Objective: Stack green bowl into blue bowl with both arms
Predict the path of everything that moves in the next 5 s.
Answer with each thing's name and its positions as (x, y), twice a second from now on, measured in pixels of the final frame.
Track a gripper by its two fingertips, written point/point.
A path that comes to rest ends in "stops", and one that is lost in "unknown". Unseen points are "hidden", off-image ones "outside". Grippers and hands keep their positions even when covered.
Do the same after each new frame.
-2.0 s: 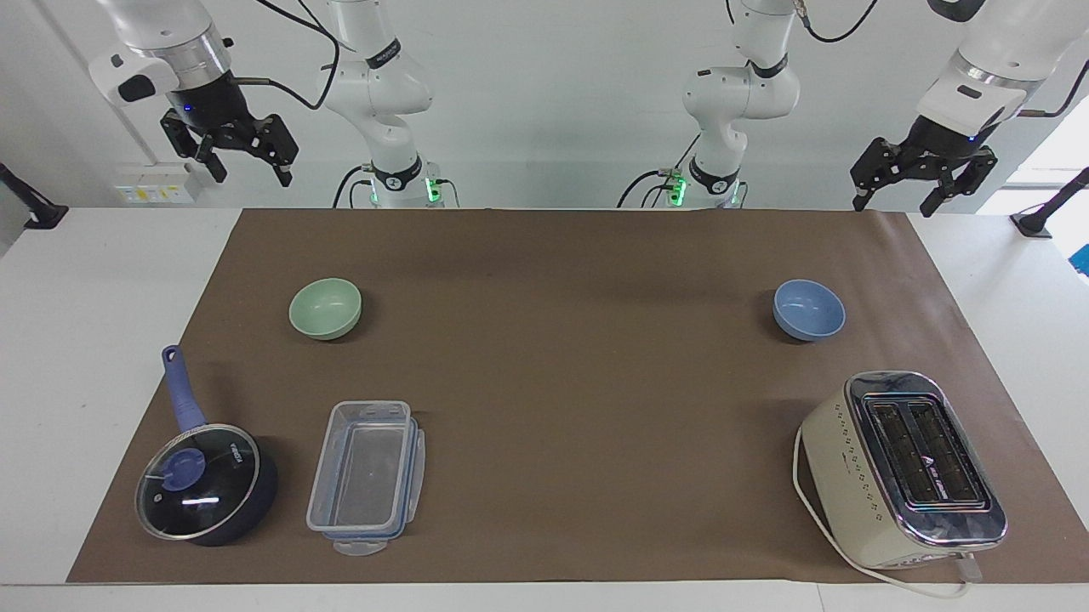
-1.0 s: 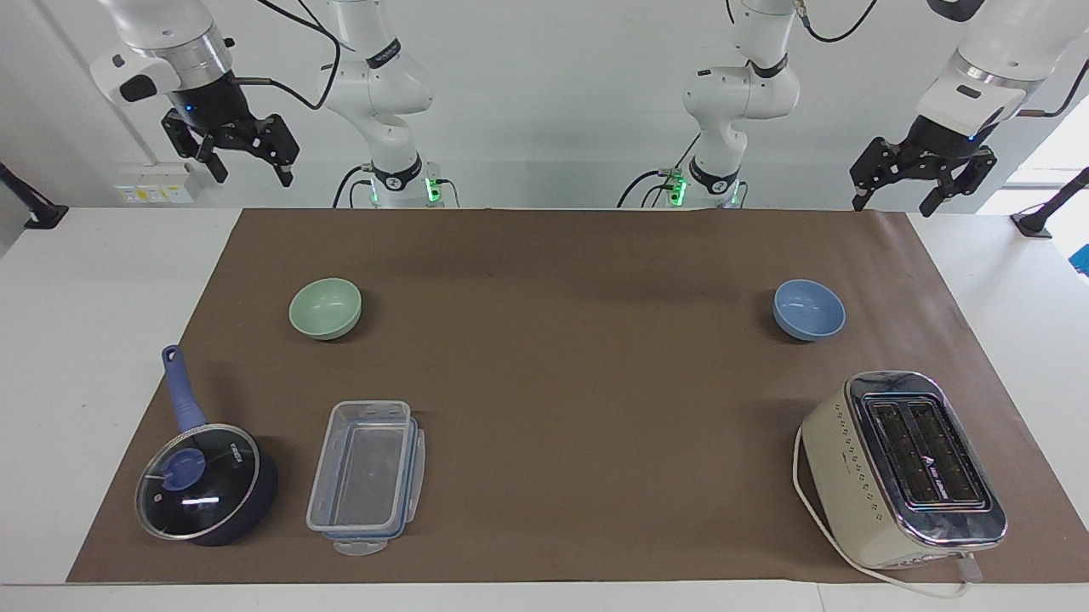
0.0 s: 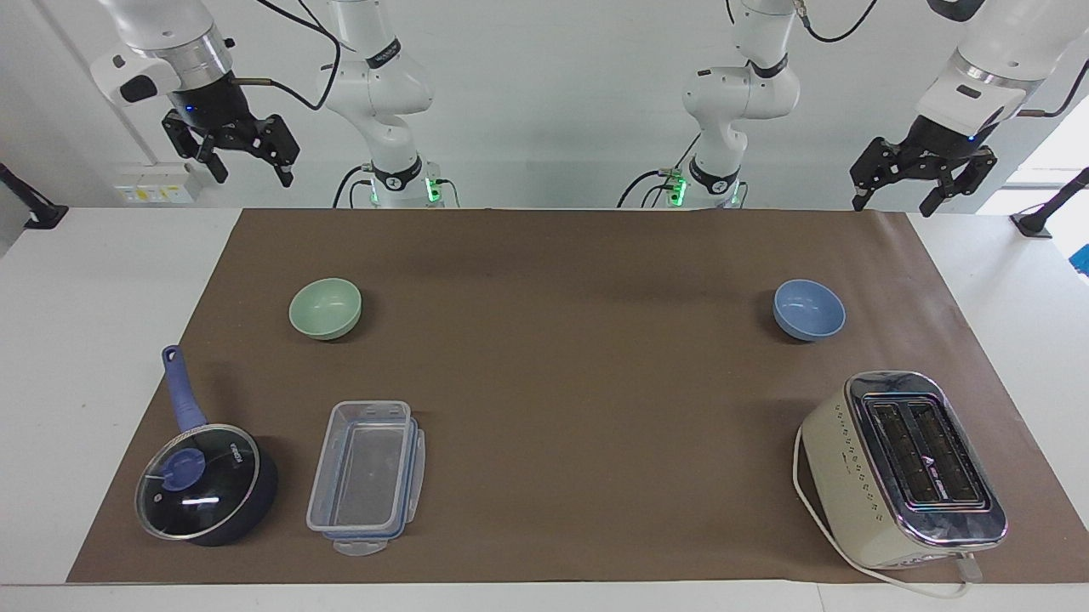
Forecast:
robot's left gripper: (862, 207)/(925, 211) (862, 206)/(925, 211) (861, 206)/(924, 211) (858, 206)/(921, 211) (857, 206)/(919, 212) (856, 207)/(919, 212) (865, 242)/(923, 249) (857, 287)/(908, 297) (831, 315)/(875, 326) (830, 307)/(862, 318) (832, 309)/(834, 310)

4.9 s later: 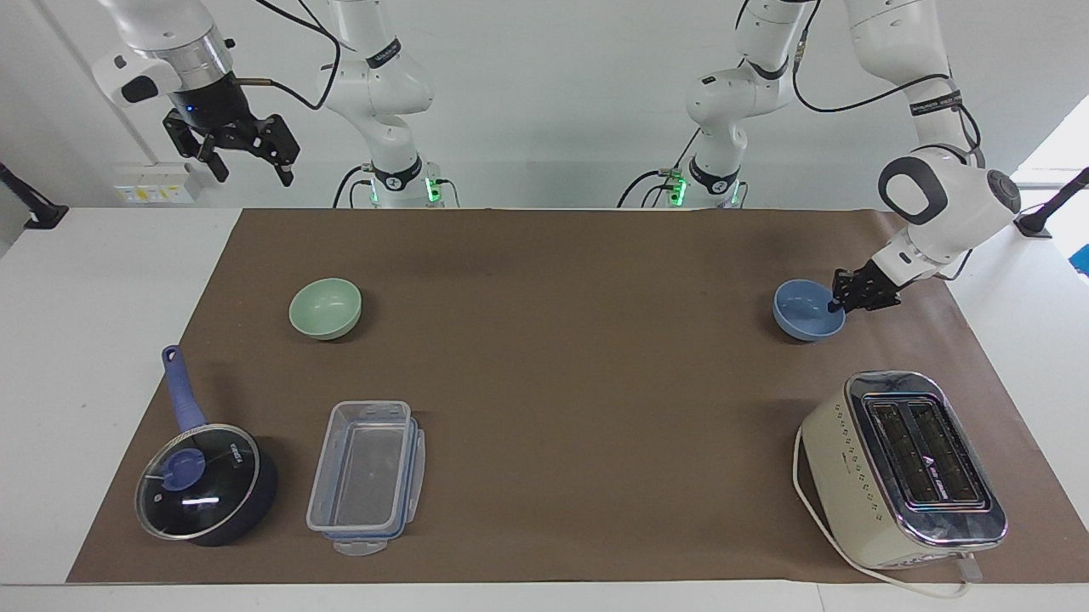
blue bowl: (808, 311) (789, 295) (693, 289) (595, 296) (573, 305) stops
green bowl: (325, 309) (325, 309) (325, 309) (325, 309) (325, 309) (325, 309) (325, 309) (325, 309) (328, 308) (348, 273) (470, 262)
robot's left gripper: (833, 310)/(836, 311) (818, 303)/(820, 304) (719, 298)/(721, 298) (622, 299)/(623, 299) (602, 306)/(604, 306) (590, 306)/(620, 307) (657, 282)/(706, 289) (768, 238)/(825, 245) (830, 219)/(893, 226) (832, 219)/(896, 227) (843, 225)/(907, 233)
robot's right gripper: (227, 178)/(287, 182) (226, 178)/(287, 182) (226, 178)/(286, 182) (227, 182)/(287, 186) (242, 235)/(299, 235) (263, 285)/(314, 281) (270, 313)/(316, 307) (282, 315)/(316, 310) (294, 312)/(296, 312) (307, 279)/(310, 278) (433, 262)/(436, 262)

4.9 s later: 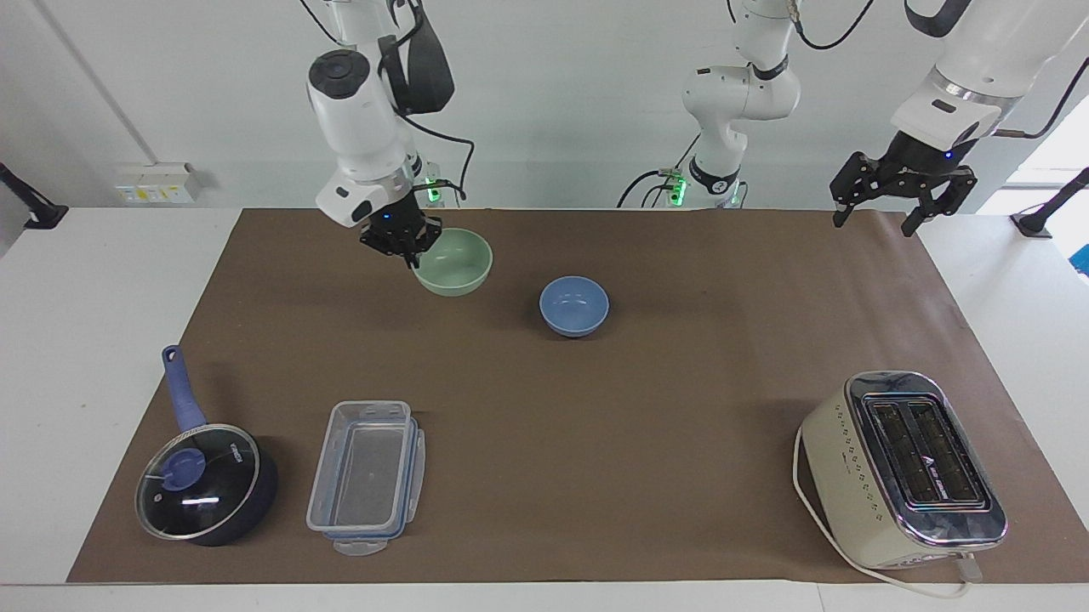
green bowl: (453, 262) (557, 263) (577, 279) (580, 293) (579, 296) stops
robot's right gripper: (412, 266)/(414, 266) (522, 263)/(523, 263) (543, 283)/(545, 283) (548, 294)/(550, 294) (546, 297)/(548, 297) (545, 303)/(548, 302) (527, 299)/(555, 297) (452, 273)/(501, 275) (389, 238)/(444, 243) (338, 204)/(395, 213) (252, 177)/(312, 184)

